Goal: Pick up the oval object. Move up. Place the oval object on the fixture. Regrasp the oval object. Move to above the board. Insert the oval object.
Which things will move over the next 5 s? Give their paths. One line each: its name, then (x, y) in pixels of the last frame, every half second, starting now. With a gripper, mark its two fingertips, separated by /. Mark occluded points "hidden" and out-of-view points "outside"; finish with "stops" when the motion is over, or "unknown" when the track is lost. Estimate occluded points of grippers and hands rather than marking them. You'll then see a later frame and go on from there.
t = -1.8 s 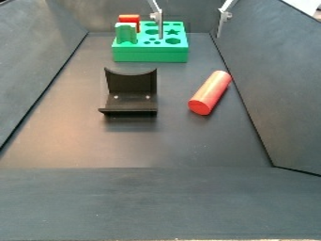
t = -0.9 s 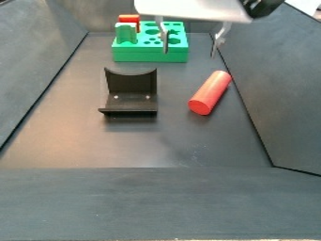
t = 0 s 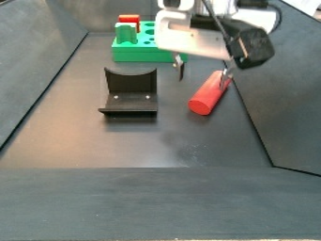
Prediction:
red oval peg: (210, 93) (210, 93) (206, 91) (205, 91) (205, 89) (207, 78) (210, 61) (215, 39) (208, 19) (188, 7) (167, 3)
gripper: (182, 81)/(217, 88) (184, 96)/(217, 106) (191, 103)/(205, 108) (187, 102)/(201, 107) (190, 103)/(205, 108) (192, 88)/(207, 93) (192, 74)/(209, 79) (196, 52)/(214, 57) (196, 28)/(215, 32) (173, 16)/(193, 19) (155, 11)/(174, 13)

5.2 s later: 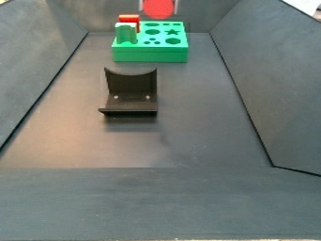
red oval peg: (159, 2) (147, 14) (136, 17) (130, 21) (129, 38) (130, 59) (130, 75) stops
gripper: (148, 10)/(167, 12) (136, 25)/(156, 27) (125, 32)/(146, 32) (117, 32)/(138, 31) (122, 61)/(140, 61) (123, 87)/(139, 87) (122, 98)/(138, 97) (109, 86)/(146, 85) (104, 62)/(145, 61) (122, 60)/(163, 59) (144, 60)/(185, 60)

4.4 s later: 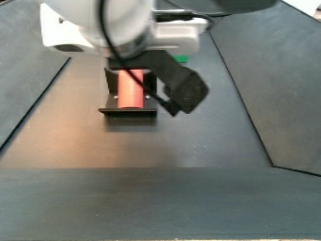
gripper: (118, 60)/(159, 59) (140, 60)/(180, 60) (161, 57)/(199, 60) (166, 48)/(197, 54) (169, 49)/(193, 56) (172, 50)/(187, 56) (175, 52)/(181, 55) (168, 52)/(169, 54) (155, 53)/(153, 54) (144, 54)/(140, 54) (136, 54)/(131, 54)

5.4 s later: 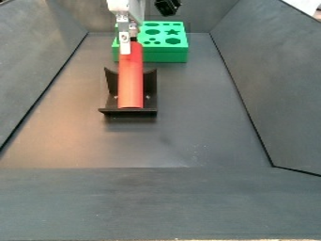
red oval peg: (130, 75) (130, 75) (130, 75) (130, 75) (130, 75) (130, 75) (130, 75) (130, 75) (128, 61) (125, 46) (122, 25)
gripper: (133, 54)/(127, 54) (133, 54)/(127, 54) (133, 54)/(127, 54) (133, 54)/(127, 54) (133, 54)/(127, 54) (133, 54)/(127, 54) (133, 54)/(127, 54) (133, 54)/(127, 54) (128, 51)/(125, 51) (125, 29)/(120, 26) outside

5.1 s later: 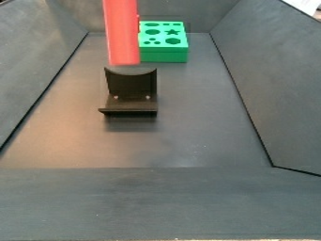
red oval peg: (121, 21) (135, 13) (148, 4) (167, 0) hidden hidden hidden hidden (174, 1) (170, 1) (170, 1)

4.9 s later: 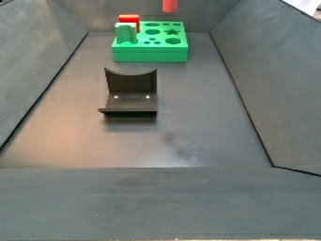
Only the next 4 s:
red oval peg: (170, 1) (171, 1) (164, 1) (157, 2) (154, 3) (154, 5) (153, 7) (152, 11) (150, 15)
gripper: outside outside outside outside outside outside outside outside (149, 3)/(148, 5)

